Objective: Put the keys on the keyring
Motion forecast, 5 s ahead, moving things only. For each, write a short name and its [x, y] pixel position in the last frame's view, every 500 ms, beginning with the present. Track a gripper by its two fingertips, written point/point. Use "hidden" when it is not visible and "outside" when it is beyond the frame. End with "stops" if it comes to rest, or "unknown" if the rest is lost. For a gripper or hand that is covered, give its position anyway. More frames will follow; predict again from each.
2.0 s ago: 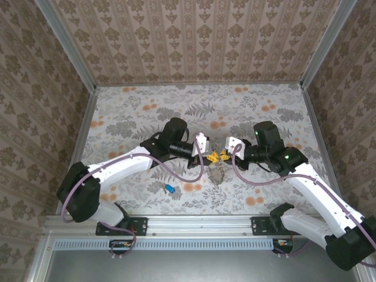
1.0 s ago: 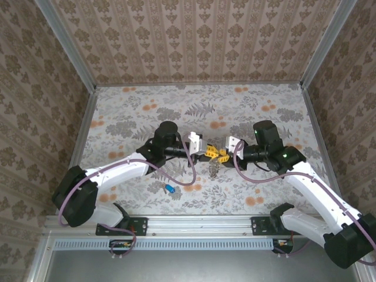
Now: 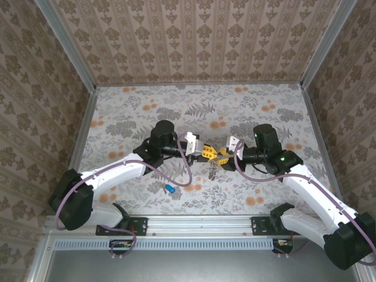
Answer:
metal keyring disc with small rings: [214, 161] [214, 163] [213, 163] [213, 164] [212, 165] [214, 163] [219, 166] [214, 152] [196, 148] [184, 158] [187, 160]
robot's left gripper: [216, 156]/[216, 156] [216, 157]/[216, 157] [216, 157]/[216, 157] [215, 157]/[215, 157] [213, 159]/[213, 159] [214, 157]/[214, 157] [213, 150]/[213, 155] [185, 136]/[190, 143] [147, 129]/[161, 134] [148, 135]/[161, 142] [163, 142]/[173, 154]
robot's right gripper: [217, 162]/[218, 154] [216, 168]/[217, 158] [216, 167]/[216, 160] [215, 165]/[215, 163] [218, 162]/[218, 162] [221, 158]/[221, 157] [225, 154]/[225, 154] [222, 136]/[222, 135] [201, 133]/[201, 133] [182, 141]/[182, 141] [187, 151]/[187, 150]

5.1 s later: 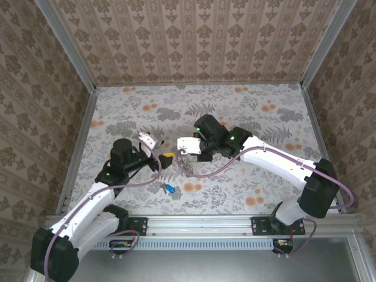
metal keyring disc with small rings: [189, 160] [200, 159] [209, 159] [209, 159] [209, 159] [209, 159] [209, 159] [209, 159] [209, 158] [209, 156] [209, 153]
robot's left gripper: [164, 142]/[174, 154] [164, 142]/[175, 152] [155, 144]/[168, 148] [144, 154]/[158, 153] [149, 163]/[160, 160] [151, 161]/[162, 158] [157, 160]/[167, 157] [159, 161]/[169, 159] [160, 162]/[170, 160] [161, 161]/[171, 159] [163, 161]/[173, 160]
robot's right gripper: [191, 150]/[191, 149] [222, 153]/[222, 152] [235, 163]/[236, 157] [219, 168]/[217, 161] [202, 170]/[200, 164] [197, 160]/[202, 160] [203, 167]/[207, 168] [203, 170]/[207, 172] [201, 168]/[205, 170] [201, 166]/[204, 167] [201, 164]/[204, 164]

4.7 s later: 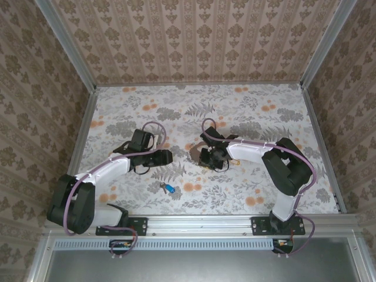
metal keyring disc with small rings: [209, 155] [208, 152] [207, 152] [205, 152] [203, 152] [204, 162] [208, 163] [208, 163] [209, 164] stops
key with yellow tag: [234, 162] hidden hidden hidden [233, 160] [226, 162] hidden hidden hidden hidden hidden
robot's left gripper: [161, 160]/[171, 159] [164, 160]/[173, 159] [164, 160]/[174, 159] [165, 161]/[174, 160] [169, 152]/[178, 153] [183, 137]/[188, 142] [204, 145]/[205, 154] [206, 149]/[206, 157] [206, 153]/[206, 160] [207, 155]/[207, 155] [207, 161]/[207, 161]
robot's right gripper: [202, 165]/[204, 166] [202, 163]/[204, 164] [203, 160]/[206, 161] [204, 161]/[205, 161] [203, 158]/[204, 158] [211, 153]/[211, 153] [212, 156]/[212, 155] [210, 155]/[210, 154] [210, 152]/[210, 152] [209, 153]/[209, 152] [213, 157]/[214, 153]

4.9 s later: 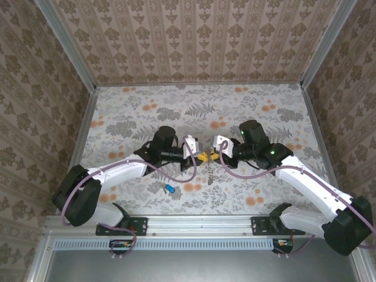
metal keyring disc with small rings: [210, 165] [208, 167] [208, 167] [208, 167] [209, 168] [203, 165] [203, 165] [202, 165] stops
robot's left gripper: [207, 159]/[207, 159] [206, 159]/[206, 159] [207, 160]/[207, 160] [207, 159]/[207, 159] [205, 156]/[205, 163] [198, 153]/[199, 161] [199, 153]/[200, 156] [201, 157]/[201, 157] [198, 158]/[198, 158] [200, 161]/[200, 161] [201, 161]/[201, 161]
robot's right gripper: [211, 157]/[212, 154] [215, 159]/[215, 154] [212, 161]/[212, 155] [209, 159]/[209, 159] [209, 162]/[209, 161] [204, 156]/[204, 156] [203, 155]/[203, 154] [204, 156]/[204, 155] [208, 164]/[208, 156] [207, 163]/[207, 157] [205, 162]/[205, 161]

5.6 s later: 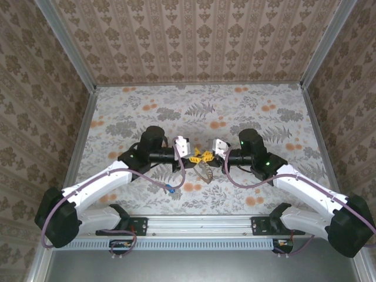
metal keyring disc with small rings: [203, 167] [201, 164] [201, 165] [200, 168] [200, 169] [191, 165] [158, 156] [140, 149] [131, 150] [133, 152] [135, 152]
robot's left gripper: [201, 156]/[201, 160] [197, 153]/[198, 161] [197, 157]/[197, 157] [196, 162]/[196, 162] [196, 162]/[196, 162] [184, 155]/[184, 155] [153, 147]/[153, 147] [135, 145]/[135, 145] [130, 145]/[130, 145] stops
robot's right gripper: [202, 158]/[202, 158] [201, 155]/[201, 154] [201, 155]/[201, 155] [203, 162]/[203, 155] [200, 166]/[200, 161] [202, 161]/[204, 150] [187, 181]/[186, 172] [172, 193]/[171, 185] [166, 190]/[165, 185] [165, 185]/[165, 181] [165, 181]/[165, 178]

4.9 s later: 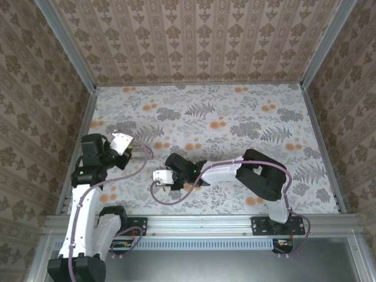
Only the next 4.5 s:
metal keyring disc with small rings: [135, 152] [136, 151] [148, 155] [167, 164] [179, 168] [182, 166] [183, 166] [185, 165] [188, 164] [189, 163]
key with blue tag: [167, 187] [166, 187] hidden hidden [190, 163] [187, 162] [187, 159] [188, 158] stops
robot's left gripper: [130, 146]/[130, 146] [130, 146]/[130, 146] [143, 148]/[143, 148] [165, 160]/[165, 160] [177, 162]/[177, 162] [179, 160]/[179, 160] [181, 159]/[181, 159] [182, 160]/[182, 160] [184, 158]/[184, 158] [187, 156]/[187, 156]
robot's right gripper: [165, 181]/[165, 178] [165, 180]/[165, 180] [177, 180]/[177, 179] [196, 161]/[196, 161] [189, 162]/[189, 161] [186, 163]/[186, 162] [187, 160]/[187, 160] [188, 159]/[188, 159] [190, 157]/[190, 156] [190, 159]/[192, 154]

